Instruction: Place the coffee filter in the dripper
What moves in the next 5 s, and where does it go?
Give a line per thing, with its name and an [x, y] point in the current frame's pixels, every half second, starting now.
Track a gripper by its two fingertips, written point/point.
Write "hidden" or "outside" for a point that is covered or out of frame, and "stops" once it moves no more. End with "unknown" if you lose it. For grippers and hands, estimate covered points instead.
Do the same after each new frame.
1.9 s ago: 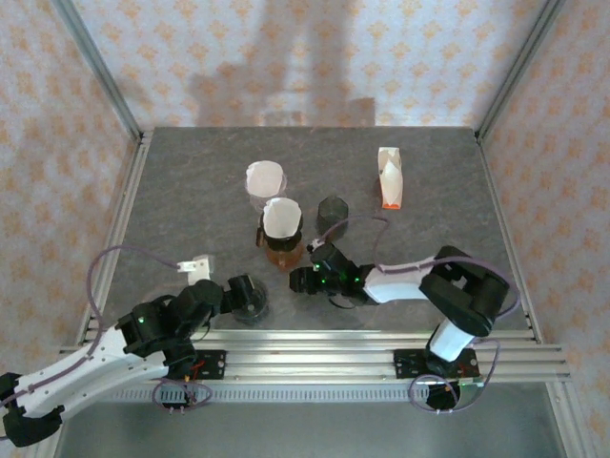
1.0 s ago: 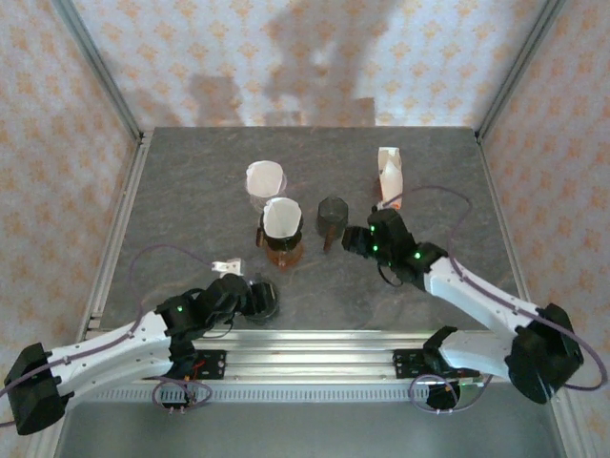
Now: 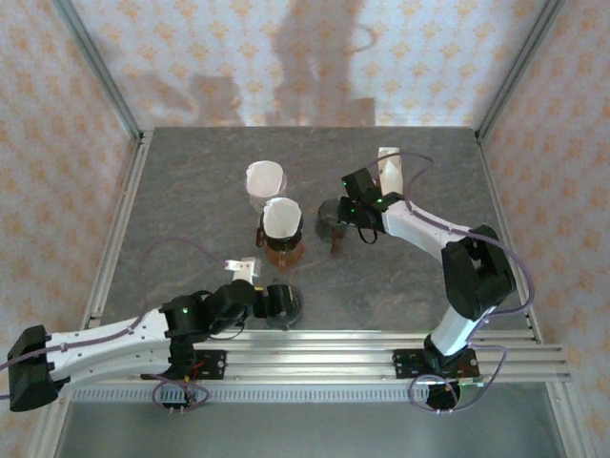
clear glass dripper: [283, 305] [282, 305] [282, 305] [282, 305] [282, 305] [282, 305] [280, 303] [279, 297] [303, 291] [326, 285] [326, 285]
grey glass server with wooden handle: [333, 221] [340, 249] [336, 289] [331, 292] [327, 296] [322, 299] stops
robot's left gripper: [264, 290]/[288, 289] [243, 286]/[269, 284] [236, 289]/[266, 286] [235, 290]/[265, 287] [240, 291]/[263, 290] [253, 292]/[271, 294] [258, 295]/[266, 297] [261, 292]/[261, 292] [278, 274]/[278, 274] [308, 273]/[309, 273] [310, 273]/[311, 273]
robot's right gripper: [345, 213]/[350, 215] [360, 238]/[360, 238] [353, 275]/[353, 275] [341, 283]/[341, 283] [330, 285]/[345, 279] [336, 273]/[355, 268] [342, 276]/[362, 271] [347, 272]/[367, 268] [368, 267]/[391, 265] [384, 269]/[407, 268] [384, 269]/[407, 268]

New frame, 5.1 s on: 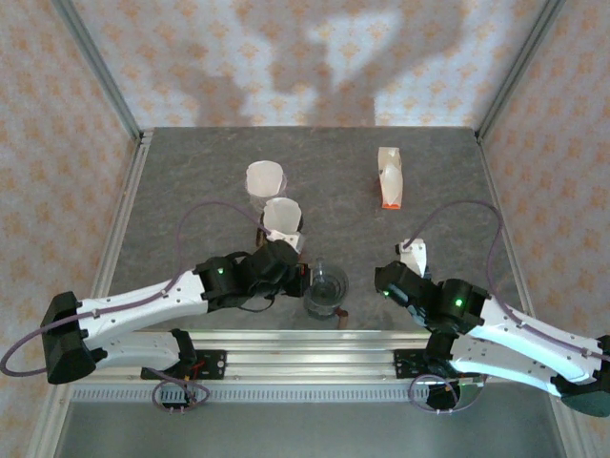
white paper coffee filter: [391, 179] [391, 179] [391, 179] [391, 179] [391, 179] [391, 179] [391, 179] [391, 181] [392, 197] [358, 245] [345, 270]
robot's left gripper: [309, 275]/[309, 275] [300, 273]/[311, 274] [283, 265]/[315, 267] [259, 267]/[289, 269] [258, 275]/[289, 277] [258, 274]/[288, 277] [258, 274]/[288, 276] [258, 273]/[289, 275] [258, 273]/[288, 275] [248, 274]/[278, 274] [238, 274]/[268, 273]
robot's right gripper: [384, 269]/[407, 268] [384, 269]/[407, 268] [381, 266]/[403, 266] [397, 208]/[410, 213] [385, 171]/[396, 175] [382, 165]/[391, 169] [387, 169]/[388, 170] [394, 171]/[394, 171] [401, 186]/[401, 186] [365, 240]/[365, 240] [353, 261]/[353, 261]

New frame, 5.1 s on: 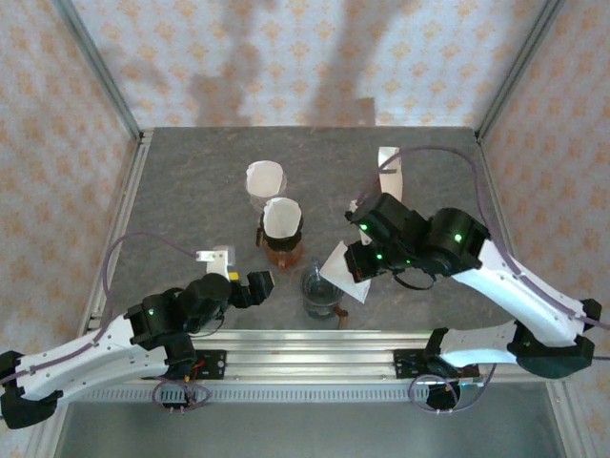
white paper coffee filter: [345, 272] [338, 279] [330, 281] [326, 283] stops
robot's left gripper: [238, 274]/[269, 273] [239, 274]/[270, 273] [242, 274]/[273, 274] [246, 274]/[276, 273] [264, 266]/[284, 268] [287, 266]/[304, 271] [283, 272]/[299, 277] [277, 267]/[305, 275] [289, 274]/[304, 279] stops
robot's right gripper: [350, 261]/[350, 261] [330, 267]/[330, 267] [313, 270]/[313, 270] [308, 279]/[313, 276] [318, 275]/[334, 268] [341, 273]/[357, 268] [343, 276]/[357, 272] [341, 276]/[356, 272] [341, 276]/[357, 272] [335, 278]/[358, 271] [324, 282]/[348, 273]

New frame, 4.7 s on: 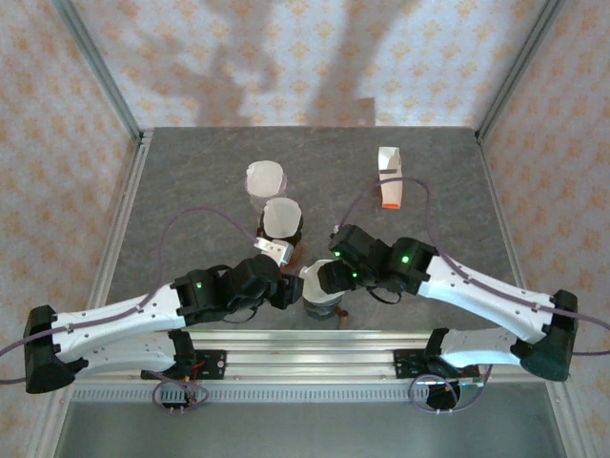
robot's right gripper: [326, 277]/[351, 270] [323, 284]/[347, 275] [324, 286]/[348, 276] [322, 286]/[346, 277] [322, 286]/[346, 277] [322, 286]/[346, 277] [325, 279]/[349, 270] [339, 276]/[360, 270] [338, 277]/[363, 270] [328, 290]/[351, 281] [329, 293]/[352, 284]

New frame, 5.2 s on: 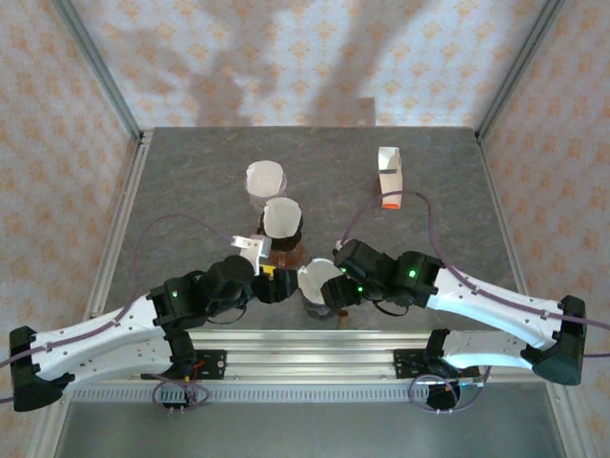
robot's left gripper: [276, 269]/[297, 273] [285, 268]/[306, 272] [286, 266]/[305, 270] [293, 265]/[311, 269] [299, 265]/[306, 266] [300, 264]/[308, 266] [290, 262]/[304, 264] [290, 277]/[302, 279] [283, 269]/[304, 273] [292, 281]/[307, 285] [291, 284]/[300, 287]

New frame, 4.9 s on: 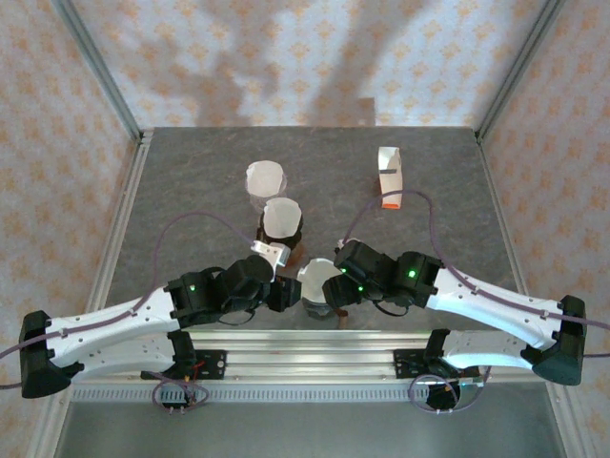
clear glass dripper: [320, 285] [320, 285] [320, 285] [320, 285] [320, 285] [320, 285] [320, 285] [319, 283] [316, 280] [312, 277] [307, 274]
grey glass server with wooden handle: [322, 299] [322, 299] [322, 299] [322, 299] [322, 299] [322, 299] [322, 299] [321, 297] [318, 294] [314, 292] [311, 290]
white paper coffee filter: [319, 281] [319, 281] [319, 281] [319, 281] [320, 280] [320, 280] [320, 280] [319, 278] [316, 275] [312, 272] [307, 270]
robot's left gripper: [292, 284]/[301, 286] [289, 284]/[301, 287] [287, 284]/[302, 287] [281, 279]/[303, 284] [241, 260]/[265, 261] [250, 294]/[264, 293] [275, 314]/[285, 314] [281, 312]/[290, 312] [282, 309]/[289, 308] [282, 306]/[289, 306] [268, 301]/[276, 300]
robot's right gripper: [330, 291]/[354, 283] [330, 290]/[355, 282] [340, 276]/[366, 269] [342, 275]/[368, 269] [357, 273]/[383, 268] [363, 305]/[383, 302] [350, 329]/[363, 326] [345, 327]/[352, 325] [338, 318]/[345, 317] [336, 308]/[343, 307] [335, 303]/[348, 301]

